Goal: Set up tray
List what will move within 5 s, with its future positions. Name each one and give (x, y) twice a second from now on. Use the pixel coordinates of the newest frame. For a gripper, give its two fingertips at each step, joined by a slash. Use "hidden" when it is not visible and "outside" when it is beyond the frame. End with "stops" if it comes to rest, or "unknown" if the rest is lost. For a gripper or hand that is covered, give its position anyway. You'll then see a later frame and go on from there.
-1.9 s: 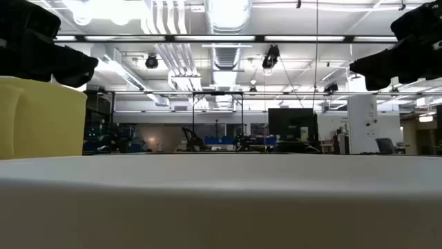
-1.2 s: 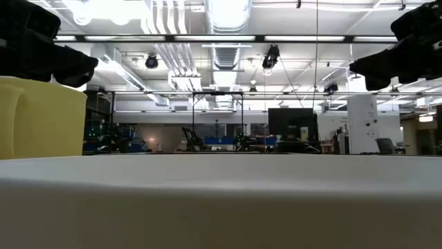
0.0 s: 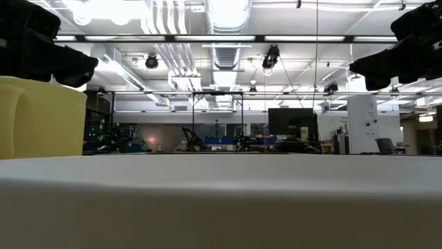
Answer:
robot's left gripper: (94, 67)/(84, 63) (94, 67)/(84, 63) (94, 67)/(84, 63) (94, 67)/(85, 63) (94, 67)/(84, 63) (94, 67)/(85, 63) (94, 67)/(85, 63) (94, 67)/(85, 62) (90, 61)/(80, 54) (81, 10)/outside outside

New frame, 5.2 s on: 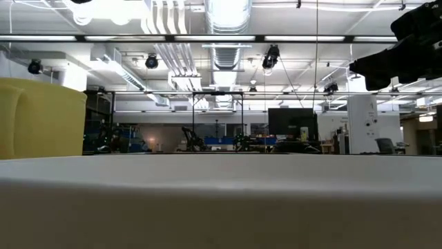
yellow mug: (31, 130) (31, 130) (31, 130) (31, 130) (31, 130) (33, 127) (39, 121) (63, 125) (78, 128) (66, 128) (66, 128)
robot's left gripper: outside (102, 27)/(92, 20) (87, 60)/(77, 54) (61, 52)/(48, 42) (52, 94)/(37, 88) (57, 100)/(43, 94) (45, 125)/(30, 121) (48, 112)/(48, 112) (94, 98)/(94, 98) (113, 85)/(113, 85) (115, 73)/(115, 73)

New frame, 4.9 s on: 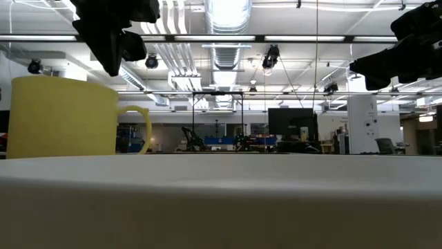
yellow mug: (66, 128) (66, 128) (66, 128) (66, 128) (66, 128) (66, 128) (64, 127) (56, 128) (46, 130) (48, 124) (52, 116)
robot's left gripper: (116, 74)/(116, 74) (92, 63)/(91, 61) (99, 71)/(82, 55) (99, 82)/(81, 66) (91, 75)/(67, 57) (92, 76)/(68, 59) (89, 110)/(64, 99) (94, 115)/(70, 106) (82, 133)/(65, 130) (78, 125)/(78, 125) (85, 125)/(85, 125)

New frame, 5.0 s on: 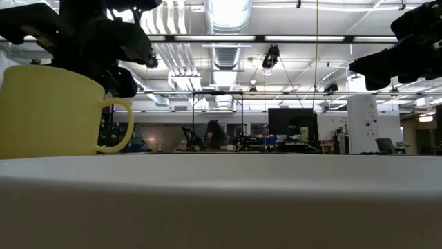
yellow mug: (52, 116) (82, 104) (112, 92) (127, 95) (138, 104) (148, 116) (152, 118) (151, 118) (158, 120) (161, 130) (164, 141)
robot's left gripper: (85, 125)/(85, 125) (119, 79)/(119, 79) (134, 95)/(134, 95) (144, 102)/(144, 102) (148, 109)/(148, 109) (152, 117)/(152, 117) (154, 118)/(154, 118) (152, 118)/(152, 118) (157, 120)/(157, 120) (167, 127)/(167, 127) (158, 138)/(158, 138)

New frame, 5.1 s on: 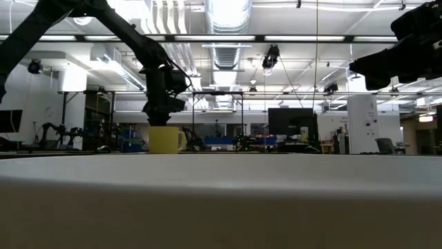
robot's left gripper: (159, 139)/(159, 139) (158, 139)/(158, 139) (154, 139)/(156, 139) (153, 133)/(155, 134) (158, 118)/(161, 118) (177, 103)/(178, 102) (188, 94)/(186, 92) (178, 78)/(170, 75) (171, 55)/(156, 49) (142, 40)/(110, 26) (127, 12)/outside

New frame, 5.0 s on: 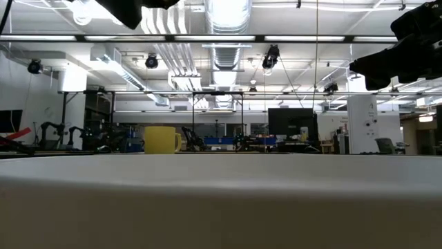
white plate: (221, 202) (221, 202) (221, 202) (221, 202) (221, 202) (225, 173) (230, 127) (236, 81) (218, 74) (198, 74) (166, 97)
robot's left gripper: (127, 12)/outside (110, 19)/outside (54, 46)/outside (36, 118)/outside (30, 211)/outside (32, 213)/(23, 216) (66, 151)/(66, 151) (117, 64)/(116, 64) (140, 25)/(140, 25) (160, 59)/(160, 59) (148, 75)/(148, 75)

